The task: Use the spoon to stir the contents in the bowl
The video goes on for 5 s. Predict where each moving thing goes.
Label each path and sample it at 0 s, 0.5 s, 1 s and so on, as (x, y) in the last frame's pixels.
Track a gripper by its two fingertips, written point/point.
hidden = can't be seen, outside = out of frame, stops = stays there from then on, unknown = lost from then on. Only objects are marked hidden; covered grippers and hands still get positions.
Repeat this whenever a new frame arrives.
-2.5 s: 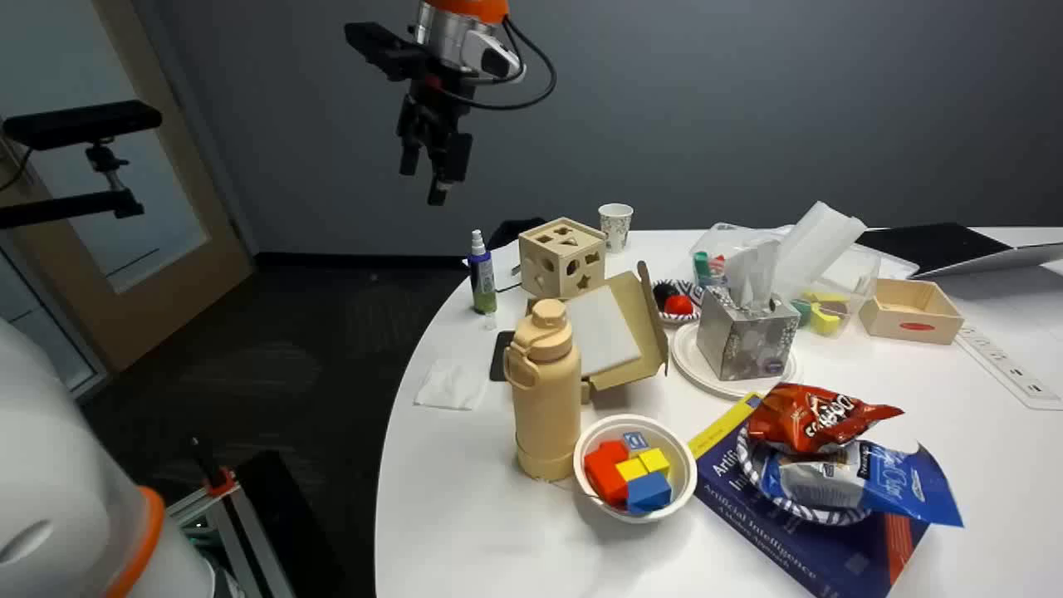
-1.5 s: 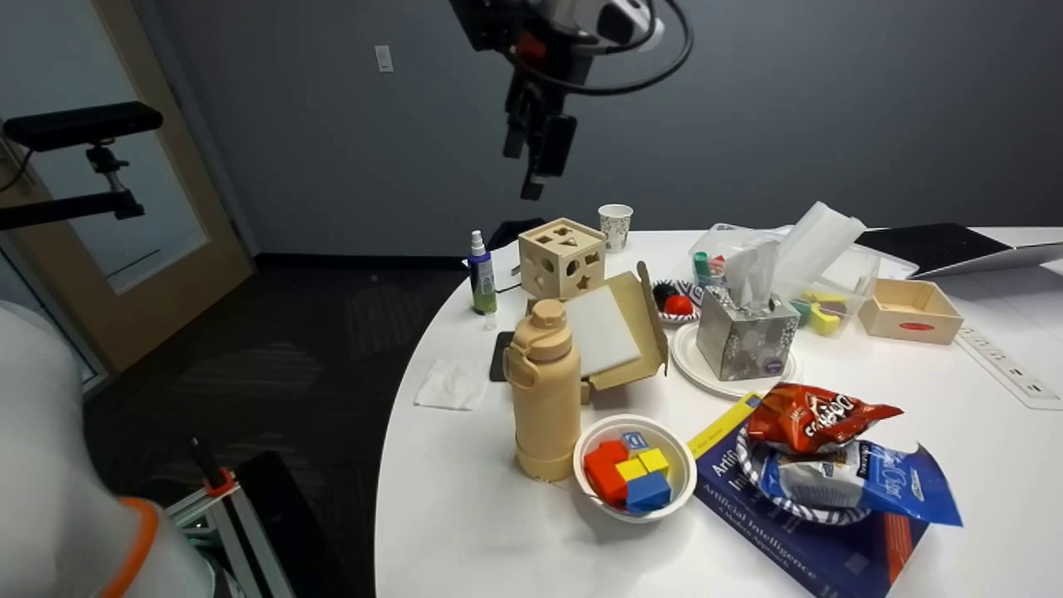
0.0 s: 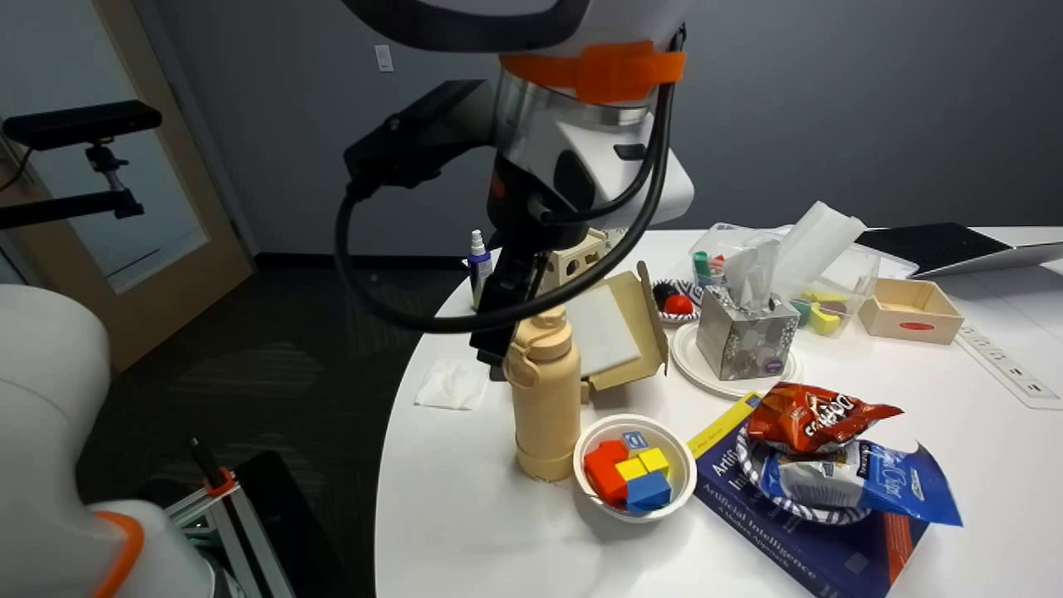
gripper: (492, 364)/(521, 298) (519, 392)/(551, 322) (530, 438)/(567, 364) (518, 480)/(557, 403) (520, 509)/(560, 428) (518, 527)/(556, 442) (516, 539)/(551, 454) (516, 536)/(544, 469) (531, 519)/(545, 484) (548, 501)/(552, 489) (558, 490)/(559, 486)

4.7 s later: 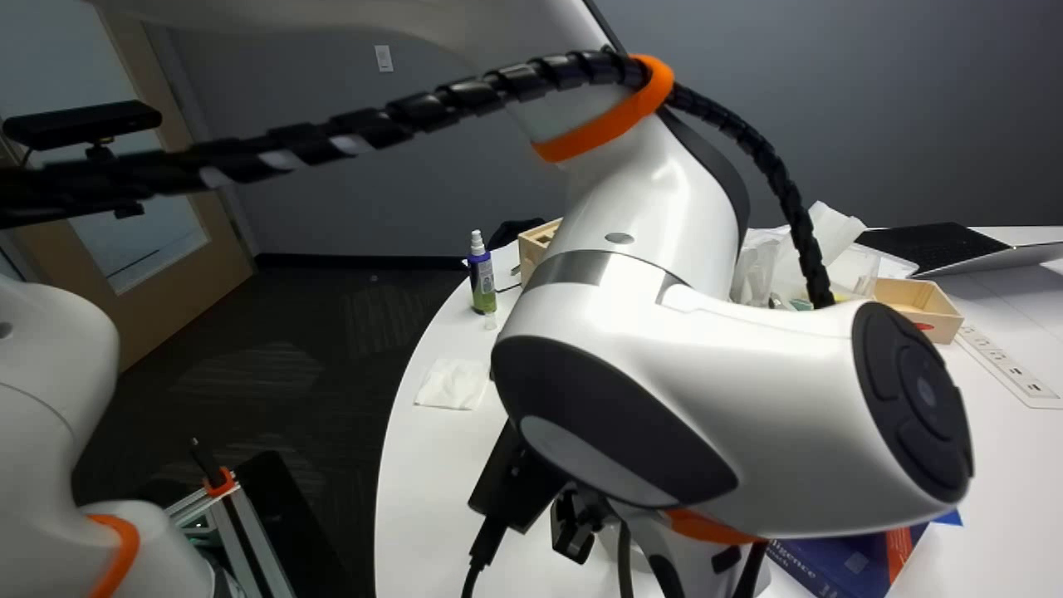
gripper: (554, 493)/(556, 489) (558, 489)/(559, 485) (554, 478)/(555, 475) (557, 445)/(558, 442) (565, 411)/(566, 408) (549, 402)/(550, 399) (535, 407)/(537, 404) (550, 404)/(551, 401) (551, 383)/(553, 381) (530, 375)/(532, 372) (540, 392)/(542, 389)

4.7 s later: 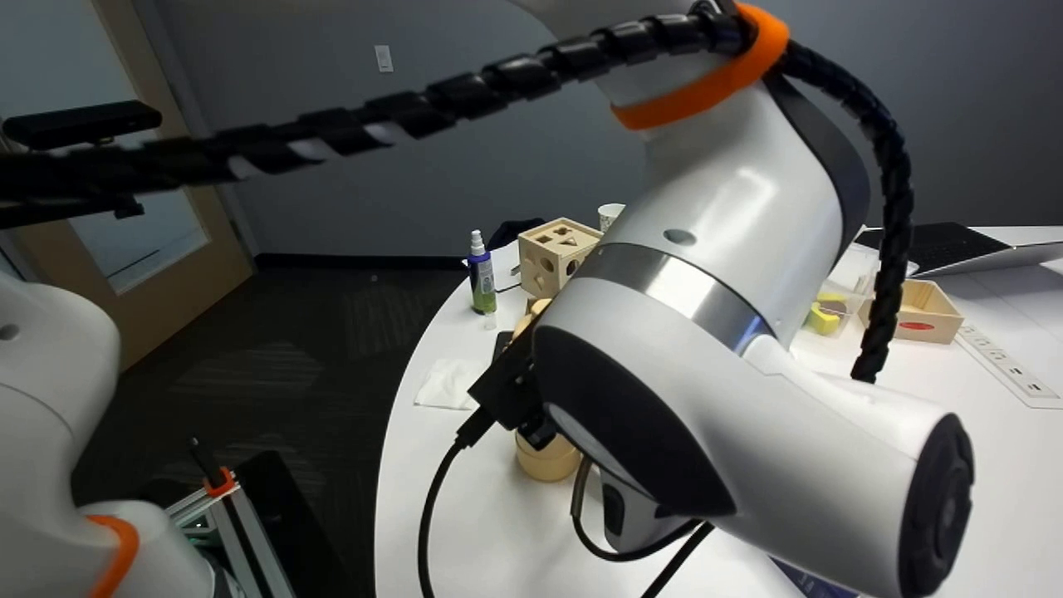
gripper: (529, 379)/(531, 376) (556, 424)/(558, 422) (551, 438)/(553, 435) (549, 417)/(551, 414) (519, 408)/(521, 405) (548, 440)/(550, 437) (549, 438)/(551, 435) (517, 407)/(520, 405) (522, 424)/(525, 421) (551, 444)/(553, 442) (560, 450)/(562, 447)

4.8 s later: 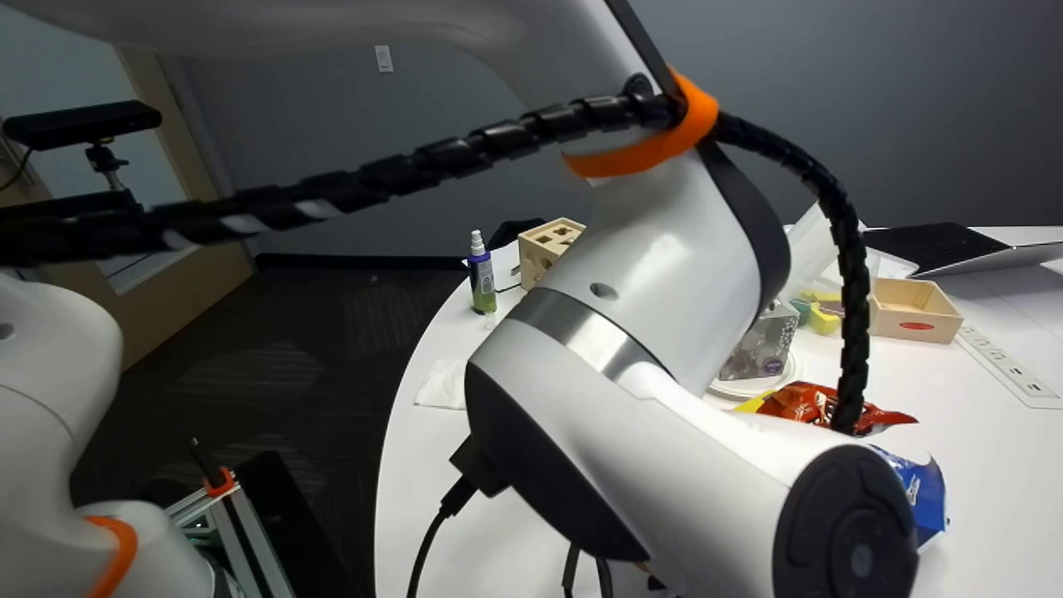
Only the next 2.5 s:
gripper: (556, 446)/(558, 443) (558, 456)/(560, 453) (549, 466)/(562, 448) (532, 495)/(572, 440) (529, 501)/(577, 436) (554, 510)/(602, 440)

